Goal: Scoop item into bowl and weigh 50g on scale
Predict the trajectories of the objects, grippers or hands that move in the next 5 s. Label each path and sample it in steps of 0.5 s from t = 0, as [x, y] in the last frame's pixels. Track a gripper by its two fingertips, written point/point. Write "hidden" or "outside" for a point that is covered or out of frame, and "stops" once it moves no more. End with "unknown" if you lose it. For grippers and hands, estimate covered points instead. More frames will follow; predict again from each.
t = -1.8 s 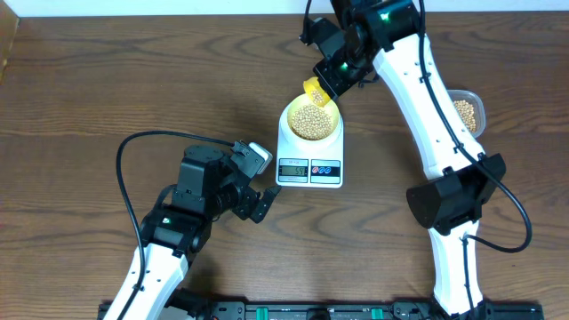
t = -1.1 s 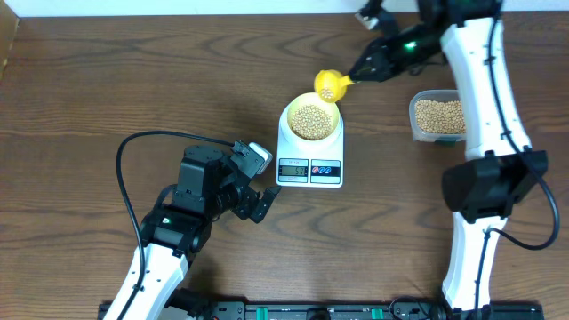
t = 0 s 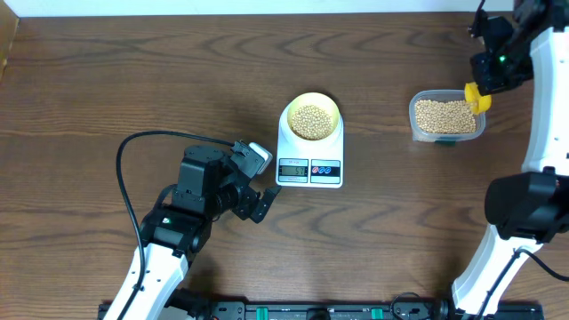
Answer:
yellow measuring scoop: [481, 94] [434, 72] [386, 50] [355, 53] [335, 74] [316, 94] [314, 101] [319, 106] [323, 108] stops
robot's right gripper: [484, 88]/[484, 88] [474, 75]/[474, 75] [410, 46]/[410, 46] [346, 49]/[346, 49] [325, 79]/[325, 79] [319, 92]/[319, 92] [312, 102]/[312, 102] [316, 103]/[316, 103] [317, 104]/[317, 104] [318, 105]/[318, 105] [314, 108]/[314, 108]

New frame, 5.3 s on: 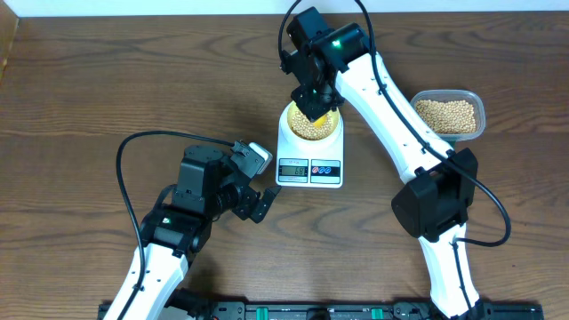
yellow measuring scoop: [319, 113] [312, 115] [306, 116] [310, 106] [331, 90] [399, 68] [454, 92] [475, 99] [458, 93] [426, 86] [334, 75]
robot's right gripper: [313, 108]/[313, 108] [308, 114]/[308, 114] [310, 115]/[310, 115] [318, 100]/[318, 100] [342, 83]/[342, 83] [420, 66]/[420, 66] [467, 89]/[467, 89] [482, 95]/[482, 95] [468, 89]/[468, 89] [431, 76]/[431, 76] [339, 63]/[339, 63]

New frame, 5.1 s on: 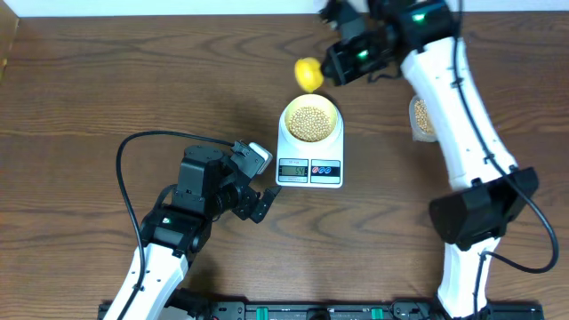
yellow measuring scoop: [316, 73] [314, 92] hidden hidden hidden hidden hidden hidden hidden [312, 110] [346, 88]
robot's right gripper: [323, 72]/[323, 72] [318, 92]/[318, 92] [319, 100]/[319, 100] [319, 100]/[319, 100] [317, 98]/[317, 98] [316, 105]/[316, 105] [316, 108]/[316, 108] [308, 117]/[308, 117] [308, 119]/[308, 119] [314, 108]/[314, 108] [360, 80]/[360, 80]

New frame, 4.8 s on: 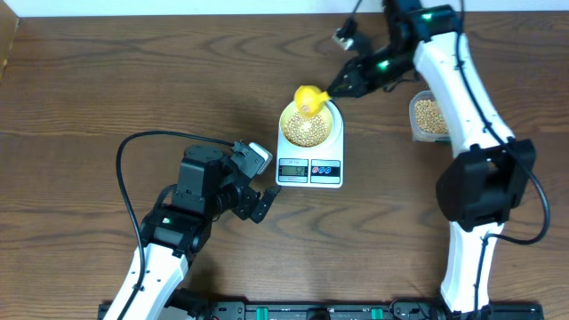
yellow measuring scoop: [318, 98] [391, 81] [464, 94] [474, 102] [449, 90] [344, 76] [314, 97] [322, 110] [325, 110] [327, 110] [318, 109]
robot's right gripper: [333, 91]/[333, 91] [410, 75]/[410, 75] [481, 95]/[481, 95] [474, 97]/[474, 97] [452, 87]/[452, 87] [349, 63]/[349, 63] [321, 93]/[321, 93] [336, 103]/[336, 103] [332, 105]/[332, 105] [335, 106]/[335, 106] [328, 100]/[328, 100]

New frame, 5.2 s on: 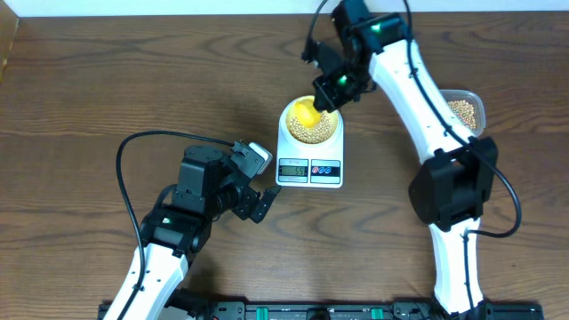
yellow measuring scoop: [312, 109] [309, 108] [317, 106] [314, 107] [309, 110] [306, 113] [305, 116] [322, 103] [318, 97] [325, 87] [364, 71]
robot's right gripper: [317, 106]/[317, 106] [315, 109]/[315, 109] [322, 105]/[322, 105] [317, 107]/[317, 107] [314, 108]/[314, 108] [308, 113]/[308, 113] [308, 116]/[308, 116] [326, 101]/[326, 101] [324, 98]/[324, 98] [336, 86]/[336, 86] [382, 66]/[382, 66]

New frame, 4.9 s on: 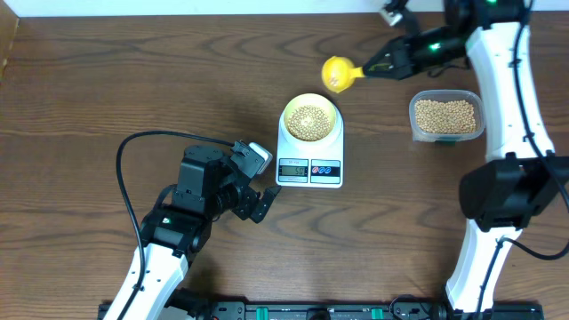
yellow measuring scoop: [347, 73] [429, 69] [483, 90] [484, 84] [478, 86] [466, 107] [478, 123] stops
robot's right gripper: [367, 70]/[367, 70] [456, 68]/[456, 68] [490, 92]/[490, 92] [487, 82]/[487, 82] [473, 81]/[473, 81] [471, 107]/[471, 107] [487, 115]/[502, 125] [495, 111]/[529, 134] [514, 100]/[552, 126] [514, 70]/[563, 92] [496, 59]/[547, 77]

